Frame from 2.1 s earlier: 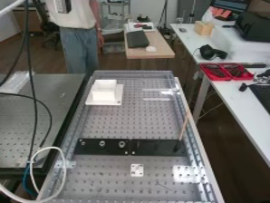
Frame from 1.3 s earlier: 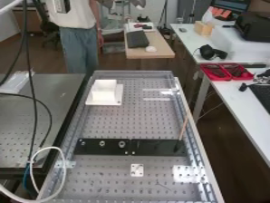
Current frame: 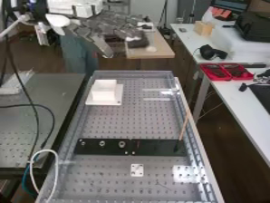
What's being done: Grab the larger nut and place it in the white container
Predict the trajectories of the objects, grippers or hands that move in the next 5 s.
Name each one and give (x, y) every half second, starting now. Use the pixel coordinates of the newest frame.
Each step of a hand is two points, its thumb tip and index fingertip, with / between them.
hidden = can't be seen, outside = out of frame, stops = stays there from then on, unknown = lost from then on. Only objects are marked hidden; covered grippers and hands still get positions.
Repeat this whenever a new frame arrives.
five-fingered robot hand: (123, 35)/(143, 21) (106, 76)/(123, 70) (94, 108)/(108, 107) (89, 129)/(102, 128) (91, 135)/(102, 136) (93, 137)/(102, 138) (94, 139)/(103, 140) (96, 140)/(103, 141) (97, 141)/(104, 143) stops
human hand, in black glove on the left: outside outside (61, 19)/(62, 23) (62, 28)/(61, 34) (64, 32)/(62, 38) (65, 34)/(62, 39) (66, 35)/(63, 40) (66, 36)/(63, 41) (67, 37)/(64, 42) stops

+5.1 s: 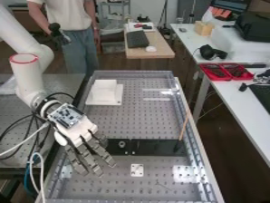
five-fingered robot hand: (99, 143)/(105, 144) (99, 143)/(105, 145) (100, 143)/(105, 145) (102, 136)/(108, 137) (116, 103)/(122, 102) (122, 77)/(128, 75) (116, 71)/(122, 70) (110, 81)/(116, 80) (109, 79)/(118, 76) (117, 58)/(132, 51) (127, 42)/(146, 33)
human hand, in black glove on the left: (67, 39)/(65, 43) (67, 40)/(66, 44) (68, 40)/(66, 44) (69, 37)/(68, 40) (73, 24)/(75, 26) (74, 18)/(77, 18) (70, 21)/(73, 22) (69, 25)/(72, 26) (69, 15)/(74, 16) outside outside
human hand, bare on the right: (96, 42)/(97, 45) (96, 42)/(97, 45) (96, 42)/(98, 45) (96, 42)/(98, 45) (97, 42)/(98, 45) (97, 41)/(99, 44) (98, 40)/(100, 43) (100, 41)/(101, 44) (110, 37)/(114, 39) (122, 34)/(128, 36) outside

